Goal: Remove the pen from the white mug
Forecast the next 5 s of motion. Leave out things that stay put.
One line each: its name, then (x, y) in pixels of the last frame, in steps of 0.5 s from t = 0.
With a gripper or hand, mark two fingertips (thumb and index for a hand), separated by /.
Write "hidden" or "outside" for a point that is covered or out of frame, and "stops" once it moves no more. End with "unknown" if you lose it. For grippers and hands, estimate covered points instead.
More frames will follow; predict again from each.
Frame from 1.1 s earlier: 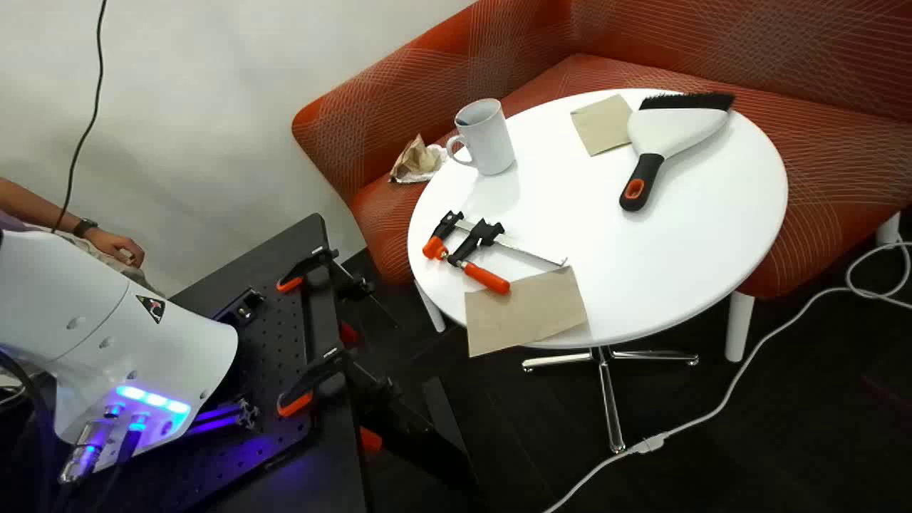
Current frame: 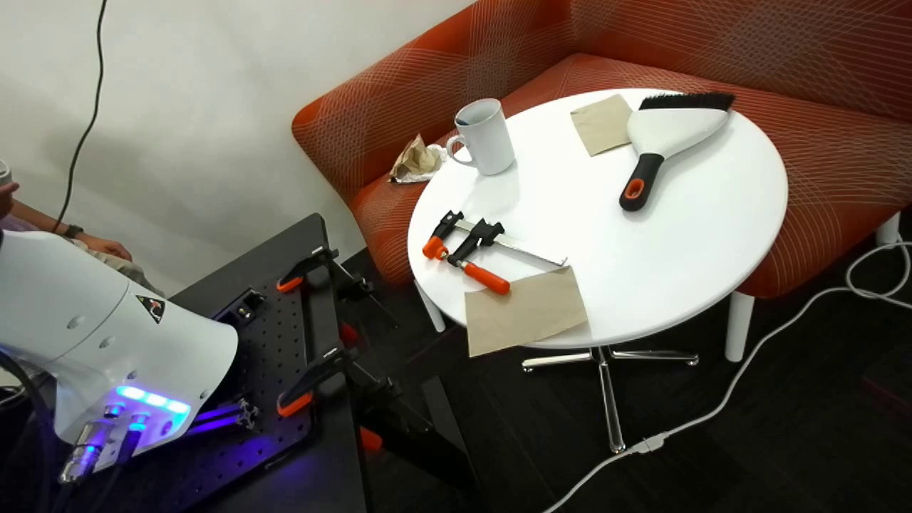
white VR controller: (1, 177) (19, 173) (53, 185) (68, 197) hidden hidden hidden hidden hidden hidden hidden
hand on the left: (4, 185)/(19, 185) (26, 182)/(55, 180) (60, 194)/(87, 191) (76, 204)/(101, 201) outside outside outside outside outside outside outside
gripper: outside (427, 9)/outside (440, 42)/(420, 27) (472, 75)/(455, 59) (482, 79)/(463, 65) (480, 83)/(461, 69) (475, 95)/(460, 83) (473, 103)/(464, 95) (480, 114)/(472, 105) (485, 121)/(478, 113) (479, 129)/(473, 121)

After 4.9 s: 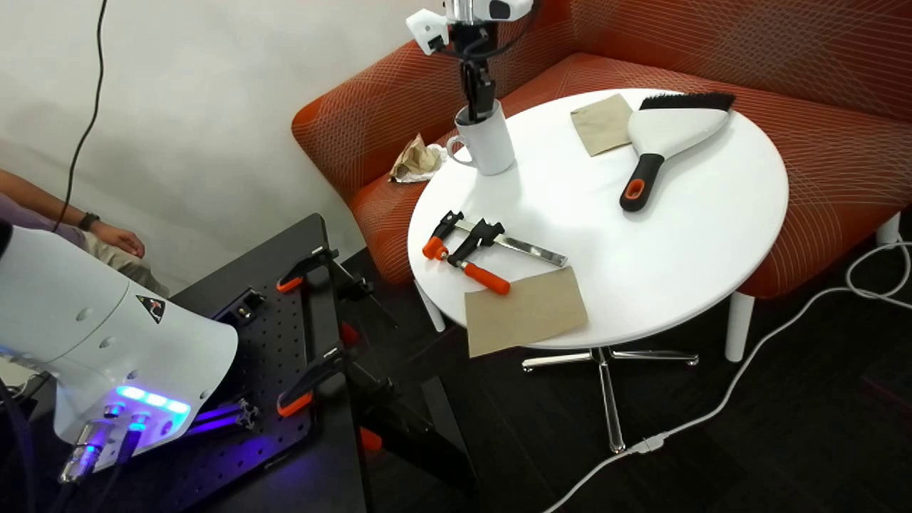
blue pen: (483, 141) (483, 141) (483, 138) (467, 116) (452, 94) (428, 64) (476, 75) (543, 96) (577, 135) (577, 158) (581, 181)
gripper: (481, 127)/(475, 119) (473, 130)/(469, 124) (470, 127)/(468, 124) (466, 111)/(464, 109) (437, 82)/(436, 80) (402, 53)/(402, 51) (447, 50)/(447, 47) (518, 86)/(519, 83) (553, 128)/(553, 125) (557, 151)/(556, 147) (560, 160)/(558, 146)

